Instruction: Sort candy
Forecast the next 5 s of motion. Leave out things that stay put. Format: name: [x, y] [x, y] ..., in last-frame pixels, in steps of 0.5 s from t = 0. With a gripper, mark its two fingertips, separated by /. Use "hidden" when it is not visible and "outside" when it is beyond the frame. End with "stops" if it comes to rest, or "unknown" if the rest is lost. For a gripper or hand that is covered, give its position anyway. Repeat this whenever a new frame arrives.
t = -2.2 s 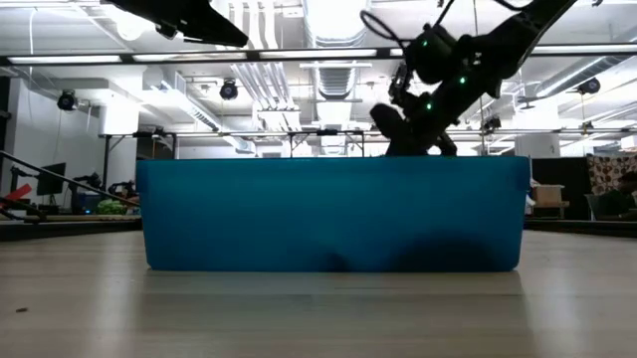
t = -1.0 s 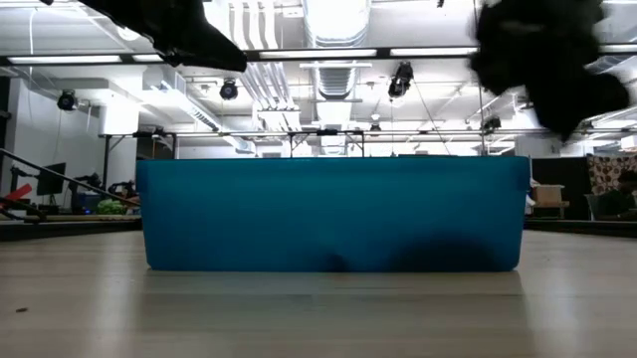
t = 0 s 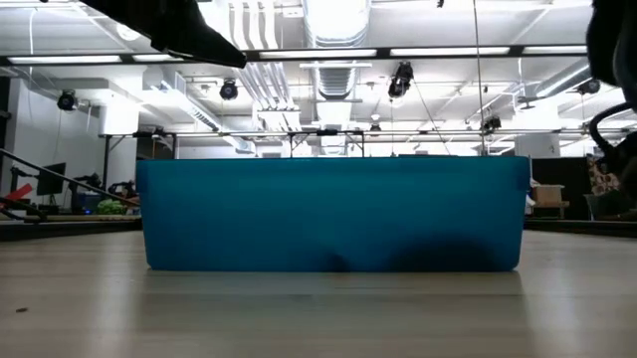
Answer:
small wrapped candy: hidden [555, 134] [420, 40] [324, 130] hidden hidden hidden hidden hidden hidden hidden
robot's left gripper: [243, 62]/[242, 60] [243, 62]/[243, 61] [238, 28]/[237, 25] [210, 42]/[212, 41] [210, 53]/[212, 53] [214, 78]/[216, 79] [215, 87]/[217, 88] [214, 87]/[216, 89] [215, 87]/[216, 89] [223, 73]/[226, 73] [221, 66]/[215, 63]
robot's right gripper: outside outside [420, 52]/[420, 53] [322, 120]/[322, 120] [298, 169]/[310, 170] [384, 164]/[397, 167] outside outside outside outside [351, 88]/[351, 89]

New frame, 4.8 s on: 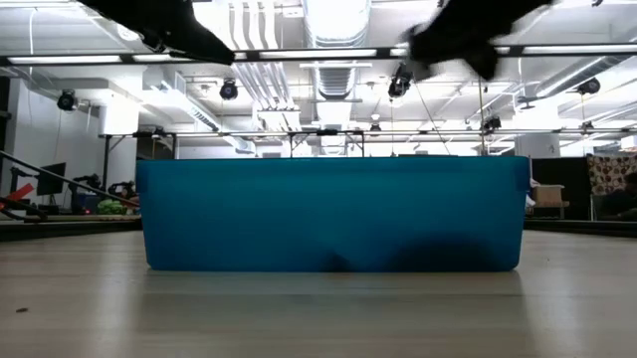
small wrapped candy: [417, 57] [335, 97] hidden hidden hidden hidden hidden hidden hidden hidden hidden
robot's left gripper: [229, 60]/[232, 58] [200, 85]/[187, 79] [205, 105]/[199, 94] [149, 17]/outside [123, 1]/outside [131, 21]/[117, 12] [153, 85]/[143, 77] [154, 93]/[145, 83] [155, 97]/[145, 87] stops
robot's right gripper: [412, 62]/[413, 63] [304, 130]/[307, 131] [295, 159]/[309, 161] [336, 111]/[343, 117] [389, 95]/[391, 102] [437, 95]/[436, 101] [465, 86]/[462, 91] [465, 88]/[462, 98] [491, 85]/[485, 94] [511, 79]/[501, 87] [531, 74]/[516, 86]

